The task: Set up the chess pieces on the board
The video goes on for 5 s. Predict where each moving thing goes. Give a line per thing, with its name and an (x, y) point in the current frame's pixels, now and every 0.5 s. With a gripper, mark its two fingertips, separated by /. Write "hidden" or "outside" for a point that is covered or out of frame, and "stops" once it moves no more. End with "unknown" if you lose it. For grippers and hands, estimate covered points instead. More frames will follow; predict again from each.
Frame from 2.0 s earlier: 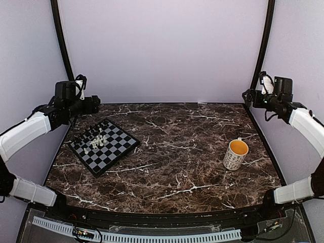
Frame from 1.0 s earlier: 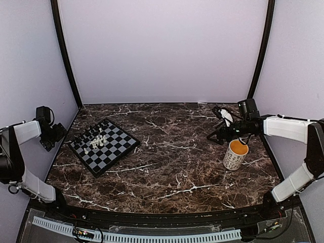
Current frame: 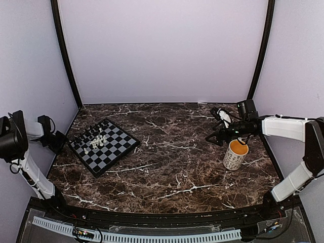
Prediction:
black and grey chessboard: (103, 146) (105, 145) (121, 142) (141, 145) (149, 146) (152, 147) (156, 148) (158, 150) (160, 156) (159, 161) (157, 162)
white chess piece: (86, 151) (88, 150) (101, 143) (120, 144) (128, 145) (132, 146) (135, 147) (137, 149) (138, 155) (137, 160) (135, 160)
tall white chess piece: (94, 143) (95, 142) (110, 137) (131, 139) (139, 140) (143, 140) (146, 141) (148, 143) (149, 149) (148, 154) (146, 155)
small white pawn: (98, 140) (100, 139) (115, 136) (136, 138) (144, 139) (148, 140) (152, 141) (154, 142) (154, 148) (153, 154) (152, 155)
robot's left gripper: (65, 149)/(69, 142) (70, 144)/(74, 137) (88, 133)/(93, 128) (109, 132)/(114, 128) (122, 134)/(126, 130) (111, 130)/(115, 127) (121, 126)/(121, 125) (135, 130)/(136, 130) (146, 137)/(146, 137) (143, 134)/(143, 134) (123, 107)/(127, 105)
robot's right gripper: (206, 139)/(213, 129) (206, 139)/(213, 129) (206, 137)/(213, 127) (201, 129)/(208, 119) (192, 132)/(198, 124) (191, 129)/(193, 127) (189, 137)/(190, 137) (190, 146)/(190, 146) (194, 161)/(194, 160) (195, 166)/(195, 166) (192, 170)/(192, 169)

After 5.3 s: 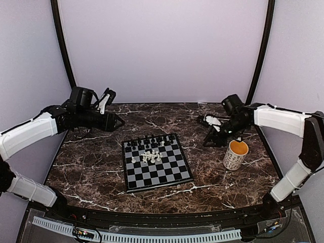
white chess piece: (134, 160) (134, 160) (134, 160) (133, 160) (133, 161) (132, 163) (132, 163) (132, 163) (139, 170) (145, 177) (147, 180)
robot's left gripper: (117, 121)/(124, 123) (125, 155)/(132, 159) (130, 154)/(136, 157) (133, 156)/(137, 158) (134, 156)/(134, 156) (131, 154)/(135, 156) (129, 158)/(134, 161) (130, 161)/(132, 163) (139, 167)/(140, 169) (144, 178)/(145, 179) (147, 179)/(148, 181)
robot's right gripper: (204, 146)/(205, 141) (230, 128)/(237, 124) (233, 124)/(240, 120) (233, 126)/(239, 121) (233, 126)/(239, 121) (232, 127)/(239, 122) stops

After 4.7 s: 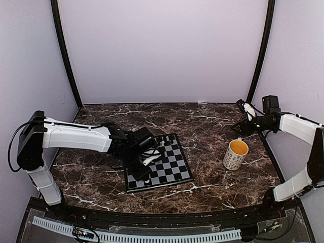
robot's left gripper: (146, 178)/(147, 180) (146, 179)/(149, 182) (145, 178)/(148, 182) (148, 170)/(154, 179) (141, 144)/(148, 149) (135, 147)/(143, 151) (134, 158)/(144, 158) (135, 155)/(143, 152) (139, 153)/(145, 149) (140, 156)/(146, 152) (142, 155)/(146, 152)
robot's right gripper: (232, 128)/(238, 123) (232, 129)/(238, 124) (231, 129)/(238, 124) (231, 129)/(237, 124) (231, 130)/(237, 125) (231, 131)/(237, 126) (230, 131)/(237, 126) (230, 132)/(236, 127) stops

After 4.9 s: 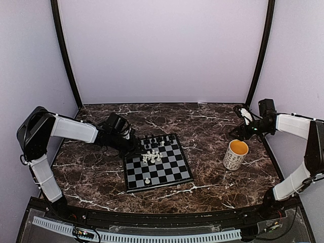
tall white chess piece: (145, 155) (146, 154) (146, 153) (149, 142) (155, 165) (155, 168) (154, 130) (163, 111) (165, 113) (164, 114) (155, 110)
small white pawn: (151, 155) (151, 155) (151, 154) (154, 145) (157, 169) (156, 171) (158, 132) (169, 112) stops
robot's left gripper: (142, 155)/(146, 152) (143, 154)/(146, 151) (143, 152)/(145, 151) (144, 137)/(146, 137) (153, 158)/(154, 159) (154, 163)/(155, 166) (148, 124)/(150, 124) (154, 109)/(155, 109) (157, 112)/(159, 112) (160, 114)/(161, 114) (161, 116)/(162, 115)
robot's right gripper: (230, 134)/(236, 129) (229, 134)/(236, 129) (229, 135)/(236, 129) (229, 135)/(236, 130) (229, 135)/(235, 130) (227, 135)/(234, 129) (204, 113)/(207, 113) (186, 109)/(184, 116) (178, 114)/(176, 119) (176, 116)/(175, 119) (175, 118)/(175, 119)

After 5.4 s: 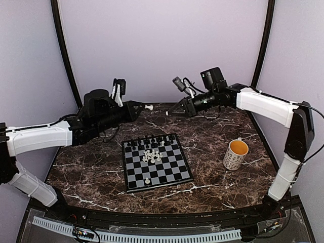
tall white chess piece: (149, 107) (116, 95) (114, 96) (115, 97) (116, 97) (116, 97) (118, 99) (132, 122) (148, 150) hidden hidden
small white pawn: (169, 113) hidden hidden hidden hidden hidden (183, 169) stops
robot's left gripper: (141, 105)/(143, 105) (107, 95)/(109, 94) (108, 96)/(110, 95) (109, 96)/(111, 95) (110, 96)/(111, 96) (110, 96)/(112, 96) (111, 97)/(113, 96) (131, 100)/(133, 100) (151, 145)/(152, 147) (157, 163)/(158, 165) (157, 169)/(158, 172)
robot's right gripper: (169, 114)/(169, 113) (180, 165)/(179, 164) (185, 168)/(185, 167) (185, 170)/(184, 169) (184, 171)/(183, 167) (183, 170)/(182, 166) (182, 172)/(180, 164) (191, 138)/(193, 129) (230, 122)/(235, 119) stops

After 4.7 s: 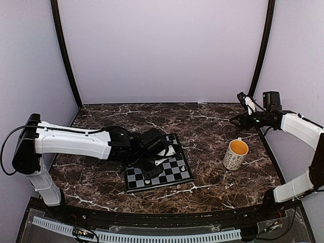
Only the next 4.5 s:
robot's left gripper: (158, 166)/(159, 169) (155, 172)/(157, 174) (156, 173)/(157, 175) (156, 173)/(157, 175) (155, 173)/(156, 176) (156, 174)/(157, 176) (158, 173)/(160, 175) (163, 171)/(164, 174) stops

